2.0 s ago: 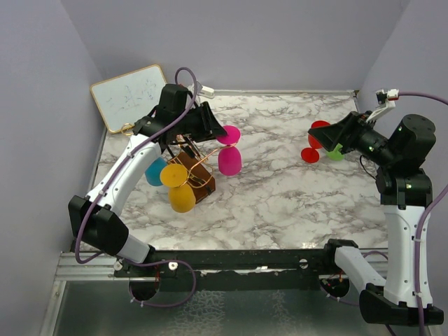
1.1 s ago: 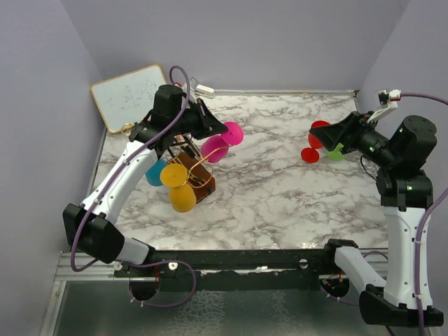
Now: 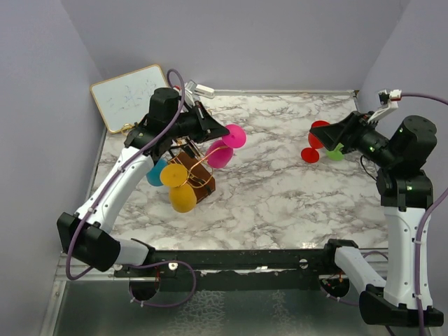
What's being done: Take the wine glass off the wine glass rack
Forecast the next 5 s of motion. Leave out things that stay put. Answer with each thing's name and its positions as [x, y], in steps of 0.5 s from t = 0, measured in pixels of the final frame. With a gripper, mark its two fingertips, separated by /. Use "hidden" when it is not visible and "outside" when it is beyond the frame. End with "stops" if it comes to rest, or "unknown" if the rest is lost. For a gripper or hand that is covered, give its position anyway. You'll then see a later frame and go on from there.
magenta wine glass: [225, 148] [214, 139] [236, 120] [267, 117] [284, 120] [292, 108] [302, 100] [301, 88] [300, 93] [298, 97] [285, 106]
robot's left gripper: [227, 131]/[227, 131] [220, 124]/[220, 124] [242, 107]/[242, 107] [273, 110]/[273, 110] [282, 121]/[282, 121] [263, 118]/[280, 127] [235, 139]/[252, 137] [252, 136]/[264, 126] [259, 128]/[269, 118] [270, 126]/[272, 123] [251, 119]/[251, 119]
robot's right gripper: [312, 128]/[325, 127] [311, 127]/[323, 126] [301, 131]/[310, 128] [285, 142]/[288, 134] [284, 142]/[286, 137] [281, 140]/[282, 139] [284, 132]/[285, 131] [278, 124]/[279, 123] [275, 127]/[276, 126] [274, 128]/[275, 126] [268, 142]/[281, 128]

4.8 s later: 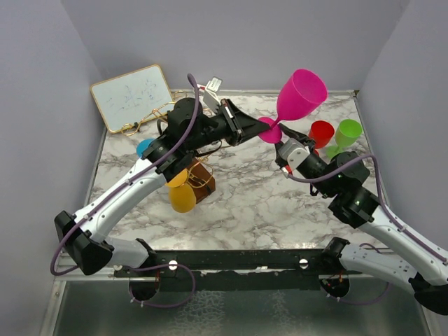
magenta wine glass: [298, 100] [265, 116] [232, 132] [219, 141] [235, 140] [257, 126] [282, 111] [286, 126] [290, 137] [292, 138] [294, 139]
robot's left gripper: [267, 125]/[268, 125] [195, 109]/[195, 109] [179, 140]/[180, 140] [184, 140]/[185, 140] [177, 139]/[193, 140] [167, 137]/[194, 136] [168, 135]/[188, 137] [166, 141]/[187, 143] [165, 144]/[186, 147] [164, 145]/[189, 148] [163, 145]/[193, 150]
robot's right gripper: [271, 132]/[278, 124] [277, 152]/[290, 139] [260, 124]/[277, 107] [242, 139]/[255, 121] [246, 138]/[247, 137] [309, 116]/[311, 116] [301, 108]/[303, 108] [296, 128]/[298, 128] [304, 136]/[305, 136] [303, 136]/[306, 136] [301, 133]/[308, 133]

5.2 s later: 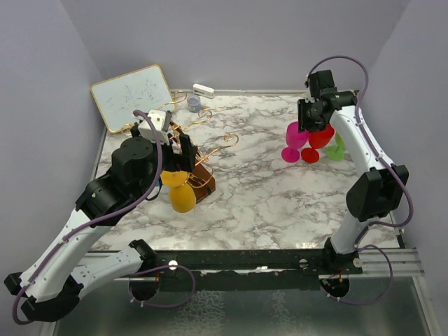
robot's left gripper: [166, 141]/[196, 147] [180, 125]/[209, 131] [185, 54]/[208, 45] [100, 100]/[125, 85] [130, 131]/[151, 117] [94, 106]/[104, 89] [115, 131]/[123, 117] [128, 152]/[136, 141] [135, 153]/[140, 145] [138, 149]/[140, 146] [139, 145]/[139, 145]
robot's right gripper: [300, 131]/[310, 131] [296, 123]/[309, 123] [300, 141]/[312, 138] [291, 141]/[302, 138] [284, 139]/[294, 136] [280, 137]/[289, 133] [277, 137]/[286, 133] [279, 137]/[288, 133] stops

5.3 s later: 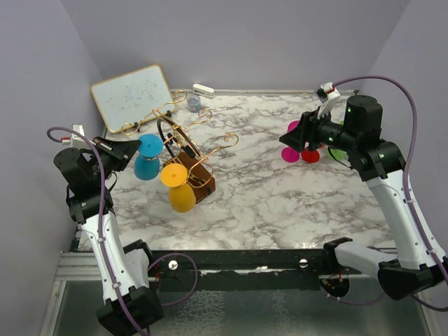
blue wine glass: [148, 160] [146, 160] [143, 163] [141, 162] [146, 164] [151, 164] [149, 164] [147, 170] [150, 168] [156, 164] [149, 138]
robot's left gripper: [139, 140]/[139, 140] [142, 139]/[142, 139] [140, 144]/[140, 144] [140, 145]/[140, 145] [144, 148]/[144, 148] [144, 148]/[144, 147] [143, 145]/[143, 144] [139, 152]/[139, 151] [141, 150]/[141, 150] [145, 146]/[145, 146] [136, 121]/[136, 121]

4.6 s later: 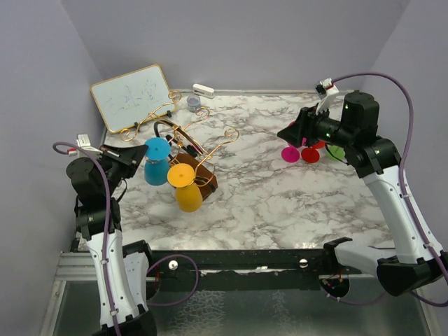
blue wine glass: [157, 164] [148, 134] [152, 91] [242, 88] [265, 111] [272, 122] [280, 120] [290, 116] [281, 109] [273, 105] [268, 116]
robot's left gripper: [145, 145]/[145, 145] [134, 115]/[134, 115] [137, 73]/[137, 73] [246, 76]/[246, 76] [269, 100]/[269, 100] [271, 115]/[271, 115] [273, 124]/[274, 125] [234, 123]/[252, 133] [233, 148]/[248, 147] [234, 147]/[246, 144] [242, 145]/[249, 142]
robot's right gripper: [279, 133]/[288, 129] [279, 133]/[288, 129] [271, 135]/[278, 130] [270, 140]/[272, 132] [276, 143]/[278, 134] [275, 142]/[278, 135] [275, 145]/[275, 144] [289, 144]/[290, 143] [259, 141]/[260, 139] [254, 140]/[255, 139] [245, 145]/[247, 143]

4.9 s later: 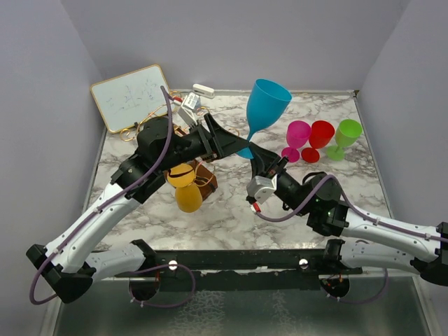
blue wine glass: [265, 112] [276, 132] [239, 140] [211, 151] [205, 158] [206, 158] [220, 130] [244, 119] [268, 131] [281, 141] [285, 147]
robot's left gripper: [239, 145]/[249, 142] [245, 146]/[246, 146] [198, 131]/[198, 131] [175, 154]/[176, 154] [171, 159]/[172, 159] [173, 158]/[174, 158] [161, 153]/[185, 155] [161, 154]/[185, 156] [167, 155]/[184, 157] [167, 161]/[185, 164] [167, 168]/[185, 170]
robot's right gripper: [246, 145]/[248, 143] [246, 148]/[252, 141] [278, 161]/[287, 151] [251, 146]/[262, 137] [234, 140]/[246, 127] [227, 152]/[232, 145] [236, 129]/[238, 128] [277, 67]/[278, 67] [287, 118]/[289, 118] [288, 159]/[289, 159] [299, 149]/[300, 149]

